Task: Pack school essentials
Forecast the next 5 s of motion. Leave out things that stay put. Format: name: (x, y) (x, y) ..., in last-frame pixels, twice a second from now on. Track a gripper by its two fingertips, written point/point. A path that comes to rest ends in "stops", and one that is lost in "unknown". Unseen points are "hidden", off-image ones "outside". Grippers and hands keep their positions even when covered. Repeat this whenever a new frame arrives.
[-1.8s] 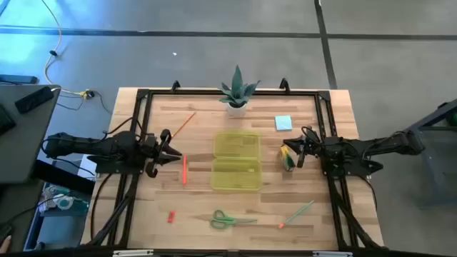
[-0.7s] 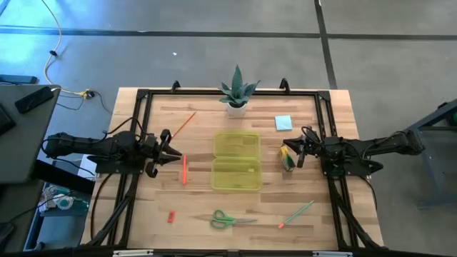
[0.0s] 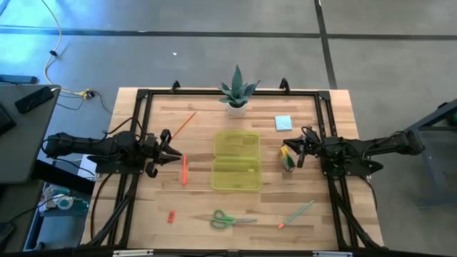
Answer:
crayon box: (287, 158) (287, 158) (287, 158) (287, 158) (287, 158) (287, 158) (287, 158) (287, 158) (284, 157) (265, 152) (242, 149)
robot's right gripper: (283, 141)/(283, 141) (283, 141)/(283, 141) (283, 141)/(283, 141) (284, 137)/(284, 136) (290, 134)/(295, 129) (284, 151)/(292, 146) (282, 158)/(290, 153) (284, 159)/(289, 156) (284, 159)/(286, 158) (266, 146)/(268, 144) (243, 155)/(243, 153)

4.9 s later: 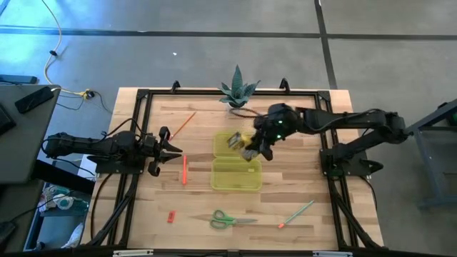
crayon box: (243, 146) (240, 162) (239, 174) (241, 176) (243, 176) (243, 173) stops
robot's left gripper: (183, 152)/(182, 155) (183, 152)/(182, 155) (183, 152)/(182, 155) (183, 152)/(182, 155) (183, 152)/(182, 155) (183, 152)/(182, 155) (183, 152)/(182, 155) (183, 152)/(182, 155) (185, 148)/(184, 153) (181, 128)/(184, 135) (179, 134)/(184, 138)
robot's right gripper: (245, 150)/(245, 148) (241, 170)/(241, 168) (241, 174)/(240, 173) (244, 177)/(243, 175) (243, 176)/(244, 173) (243, 172)/(243, 168) (240, 165)/(240, 160) (242, 170)/(243, 163) (244, 171)/(245, 163) (252, 144)/(255, 137) (259, 130)/(263, 123)

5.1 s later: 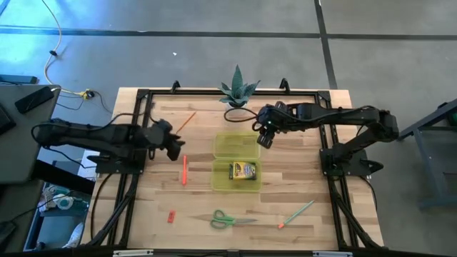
red-orange marker: (184, 170) (184, 170) (184, 170) (184, 170) (184, 170) hidden (187, 174) (187, 172) (191, 164) (209, 162) (223, 166)
robot's left gripper: (181, 139)/(185, 144) (182, 153)/(187, 157) (178, 154)/(183, 158) (177, 163)/(183, 167) (180, 167)/(186, 171) (179, 170)/(185, 174) (179, 172)/(183, 175) (182, 172)/(183, 173) (188, 164)/(189, 166) (211, 162)/(211, 164) (222, 168)/(222, 170)

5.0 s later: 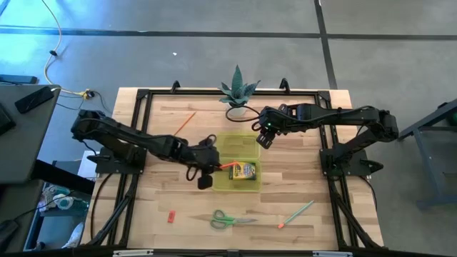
red-orange marker: (223, 166) (232, 179) (232, 179) (232, 182) stops
robot's left gripper: (222, 168)/(222, 170) (231, 179)/(231, 181) (229, 180)/(229, 182) (228, 182)/(228, 185) (229, 180)/(228, 186) (217, 167)/(216, 173) (203, 161)/(203, 166) (204, 155)/(205, 159) (206, 155)/(207, 159) stops
robot's right gripper: (262, 131)/(266, 124) (261, 131)/(266, 124) (260, 130)/(265, 124) (260, 130)/(265, 124) (260, 130)/(265, 124) (260, 135)/(265, 129) (260, 147)/(264, 140) (260, 177)/(263, 169) (269, 206)/(270, 197) (272, 224)/(272, 214) (280, 232)/(278, 223)

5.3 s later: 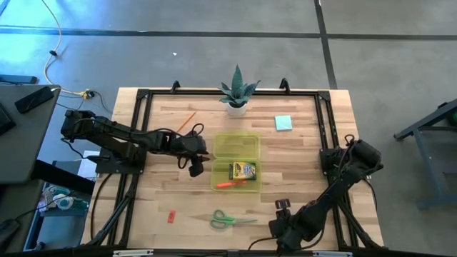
robot's left gripper: (209, 154)/(209, 159) (210, 154)/(211, 158) (210, 154)/(211, 158) (205, 155)/(205, 160) (196, 153)/(196, 157) (196, 153)/(196, 157) (195, 153)/(196, 157) (195, 153)/(196, 157) (195, 153)/(196, 157) (195, 153)/(196, 157) (189, 139)/(191, 144)
robot's right gripper: (280, 231)/(278, 221) (282, 230)/(280, 221) (283, 227)/(283, 225) (272, 222)/(272, 221) (242, 203)/(242, 202) (225, 178)/(226, 177) (217, 177)/(217, 176) (219, 177)/(219, 176) (218, 179)/(220, 174) (226, 175)/(227, 170) (236, 157)/(238, 153)

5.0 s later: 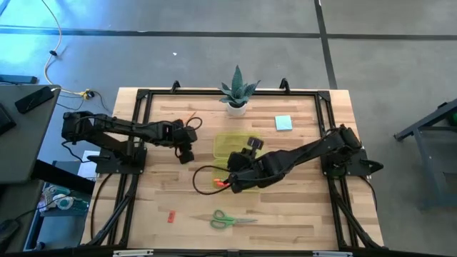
orange pencil: (182, 126) (182, 126) (182, 126) (182, 126) (182, 126) (179, 125) (181, 126) (186, 130) (192, 144) (202, 156) (216, 166)
robot's left gripper: (189, 139)/(191, 144) (176, 126)/(179, 130) (171, 129)/(174, 133) (170, 130)/(173, 133) (170, 131)/(173, 134) (169, 135)/(172, 138) (172, 137)/(172, 138) (175, 140)/(175, 141) (181, 149)/(181, 150) (203, 169)/(203, 170) (213, 173)/(213, 174)
robot's right gripper: (236, 157)/(238, 153) (250, 145)/(253, 140) (271, 139)/(274, 135) stops

